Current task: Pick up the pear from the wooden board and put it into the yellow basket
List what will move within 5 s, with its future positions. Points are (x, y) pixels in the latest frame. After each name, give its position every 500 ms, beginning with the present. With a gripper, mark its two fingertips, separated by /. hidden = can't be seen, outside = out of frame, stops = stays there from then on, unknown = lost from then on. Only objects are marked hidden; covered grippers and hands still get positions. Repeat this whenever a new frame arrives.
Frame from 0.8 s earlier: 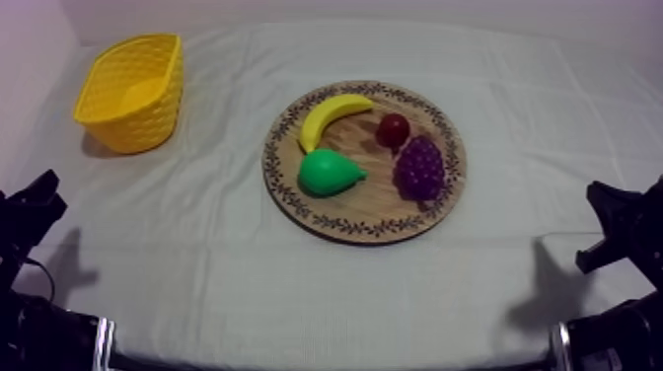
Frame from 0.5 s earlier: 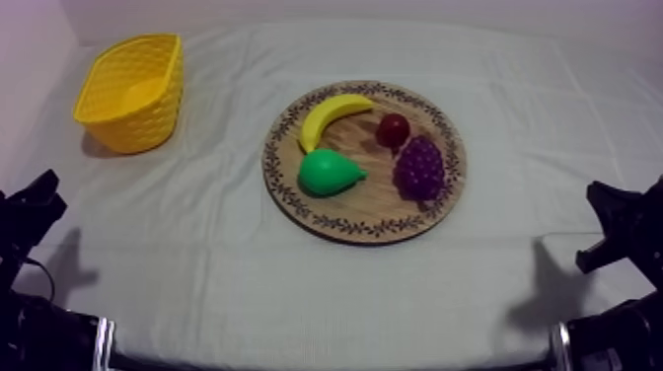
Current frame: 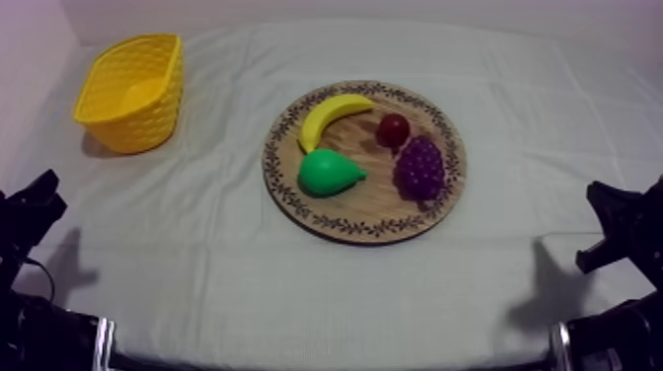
robot's left gripper: (46, 176)/(46, 176) (46, 176)/(46, 176) (46, 176)/(46, 176) (46, 176)/(46, 176) (46, 176)/(46, 176) (38, 165)/(38, 165) (17, 49)/(17, 49) outside outside (293, 72)/(300, 86) (293, 82)/(323, 151)

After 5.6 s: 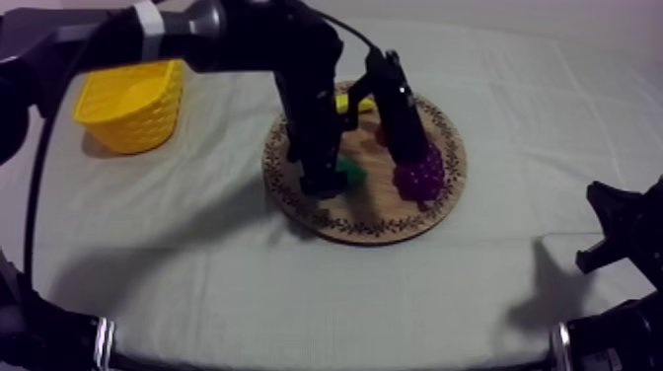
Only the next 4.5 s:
green toy pear: (330, 172) (330, 175) (325, 144) (257, 28) (143, 6) (120, 28) hidden hidden hidden (135, 117)
robot's left gripper: (307, 141)/(332, 199) (314, 161)/(336, 210) (309, 150)/(331, 187) (213, 10)/(247, 38) outside/(160, 10) (108, 42)/(140, 50) (102, 46)/(152, 56) (71, 29)/(124, 31) (42, 71)/(62, 70) (63, 167)/(64, 167)

